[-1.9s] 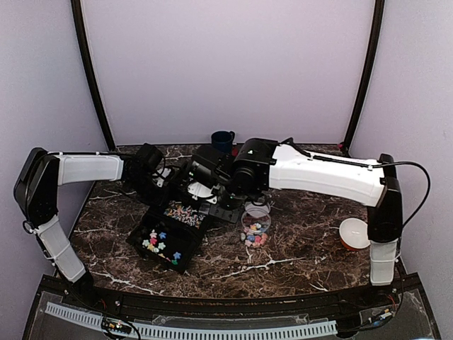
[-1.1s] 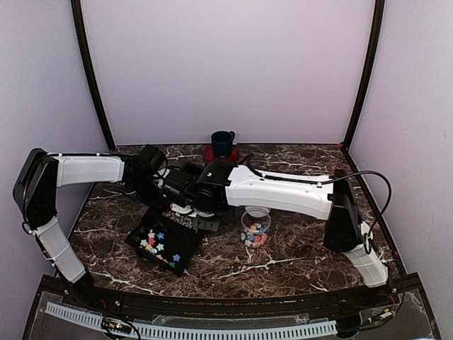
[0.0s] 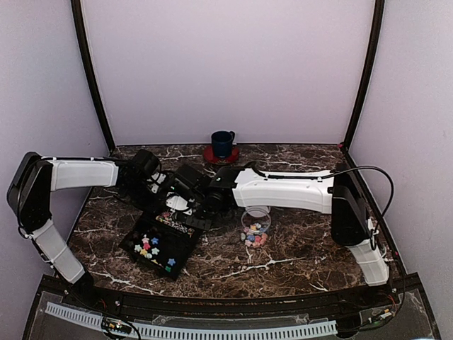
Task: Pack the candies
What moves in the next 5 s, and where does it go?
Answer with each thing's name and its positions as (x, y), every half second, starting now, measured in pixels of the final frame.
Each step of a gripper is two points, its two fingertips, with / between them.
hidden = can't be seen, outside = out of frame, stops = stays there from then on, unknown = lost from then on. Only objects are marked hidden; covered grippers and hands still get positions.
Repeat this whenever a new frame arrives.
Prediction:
black three-compartment candy tray: (175, 220) (173, 222) (173, 221) (173, 218) (174, 216) (171, 217) (171, 215) (172, 212) (174, 209) stops
robot's left gripper: (159, 210)/(161, 211) (160, 209)/(162, 210) (161, 207)/(163, 208) (160, 205)/(162, 206) (161, 201)/(163, 202) (161, 202)/(163, 203) (157, 201)/(159, 202) (159, 198)/(161, 199) stops
robot's right gripper: (194, 218)/(195, 216) (196, 220)/(196, 218) (190, 216)/(191, 214) (189, 218)/(191, 217) (193, 215)/(195, 213) (197, 219)/(198, 217) (194, 219)/(195, 217) (203, 217)/(204, 215) (199, 215)/(200, 212) (191, 213)/(192, 210) (196, 216)/(197, 214)

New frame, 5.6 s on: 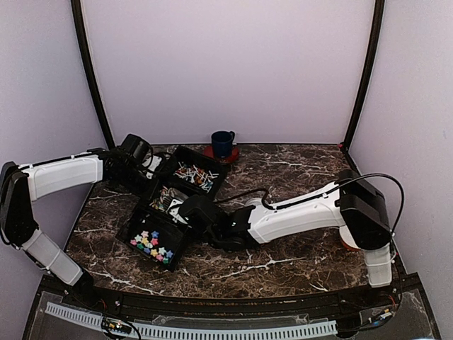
black three-compartment candy tray: (173, 206) (169, 209) (166, 208) (164, 208) (165, 209) (167, 214) (170, 214) stops
metal scoop: (180, 200) hidden hidden hidden (172, 198) (175, 201) (177, 203) (178, 208) stops
robot's right gripper: (192, 212)/(193, 210) (187, 211)/(187, 209) (187, 211)/(188, 209) (185, 213)/(186, 211) (186, 216)/(187, 214) (192, 219)/(193, 217) (192, 222)/(194, 220) (192, 221)/(193, 219) (190, 221)/(191, 219) (194, 221)/(195, 219) (191, 218)/(192, 216)

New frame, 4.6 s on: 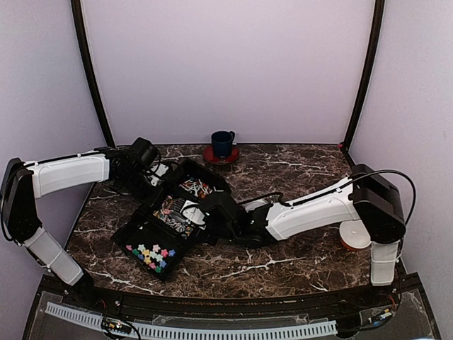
metal scoop: (180, 214) (178, 210) (172, 210) (177, 217) (180, 219) (186, 215) (198, 208) (212, 198) (246, 203) (269, 210) (266, 215)
robot's right gripper: (194, 221)/(196, 219) (188, 217)/(189, 215) (185, 221)/(186, 219) (191, 226)/(192, 224) (196, 231)/(196, 228) (203, 223)/(204, 221) (206, 221)/(208, 219) (226, 210)/(228, 208) (271, 206)/(272, 203) (290, 214)/(291, 212) (284, 220)/(286, 218)

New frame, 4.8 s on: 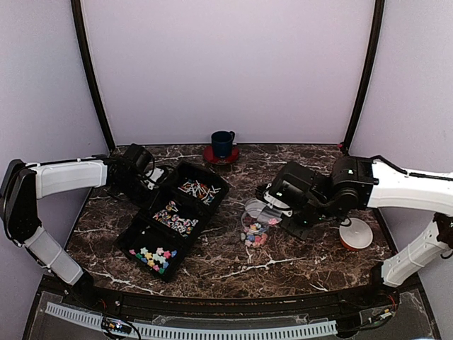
black three-compartment candy tray: (173, 219) (173, 219) (185, 219) (192, 223) (186, 228) (184, 232) (184, 234) (184, 234) (183, 234) (180, 234) (178, 233)
metal scoop: (268, 215) (264, 216) (268, 194) (237, 192) (207, 207) hidden hidden hidden hidden hidden hidden
robot's left gripper: (158, 206)/(160, 207) (158, 207)/(160, 207) (172, 213)/(174, 213) (183, 220)/(184, 219) (173, 219)/(175, 219) (174, 220)/(176, 220) (173, 220)/(174, 221) (173, 221)/(175, 222) (173, 222)/(175, 223) (167, 216)/(169, 217) (164, 215)/(165, 216)
robot's right gripper: (287, 219)/(288, 217) (283, 220)/(284, 218) (284, 199)/(286, 197) (260, 194)/(262, 191) (235, 223)/(236, 220) (218, 232)/(218, 229) (206, 235)/(207, 232) (199, 231)/(200, 229) (200, 237)/(200, 234) stops

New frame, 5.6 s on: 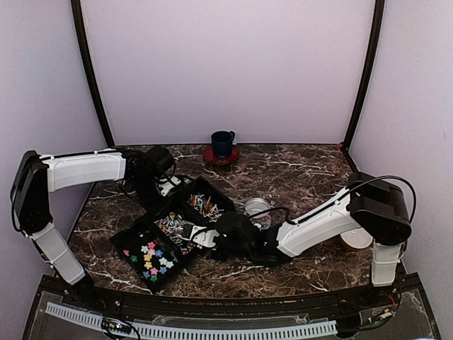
black three-compartment candy tray: (174, 232) (174, 231) (174, 231) (169, 223) (169, 221) (170, 221) (169, 220) (169, 220) (174, 220) (177, 222) (177, 225)
metal scoop: (183, 232) (183, 228) (183, 230) (178, 220) (182, 217) (183, 219) (181, 220) (177, 219) (182, 216) (195, 212) (219, 207)
robot's left gripper: (164, 215)/(166, 216) (164, 211)/(166, 212) (164, 214)/(166, 215) (157, 204)/(159, 205) (157, 205)/(159, 206) (161, 204)/(163, 205) (159, 202)/(161, 204) (156, 204)/(158, 205) (163, 205)/(165, 206) (166, 207)/(168, 208) (163, 214)/(165, 215)
robot's right gripper: (199, 237)/(200, 234) (197, 234)/(198, 231) (199, 237)/(199, 234) (190, 225)/(190, 223) (191, 227)/(192, 225) (197, 226)/(198, 223) (195, 227)/(195, 225) (194, 227)/(194, 225) (197, 223)/(198, 221) (212, 219)/(213, 217) (234, 211)/(235, 209)

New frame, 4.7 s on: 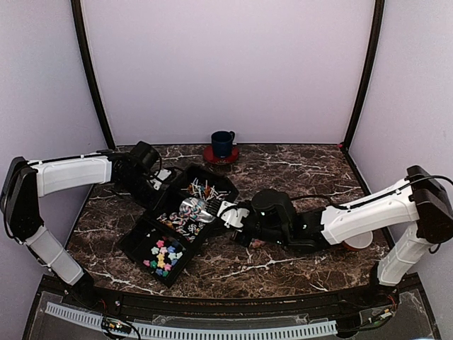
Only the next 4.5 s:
metal scoop: (200, 210) (236, 204) (263, 204) (272, 215) (266, 218) (260, 219) (258, 221) (255, 219) (249, 205) (242, 189)
clear plastic jar: (256, 229) (256, 229) (256, 229) (256, 229) (256, 229) (256, 229) (257, 232) (257, 228) (256, 218) (256, 216)
robot's right gripper: (219, 218)/(220, 215) (252, 205)/(253, 202) (282, 212)/(284, 210) (289, 222)/(290, 220) (285, 223)/(286, 221) (280, 222)/(281, 220) (277, 222)/(278, 220) (271, 220)/(271, 217) (266, 203)/(267, 200) (256, 189)/(257, 186)

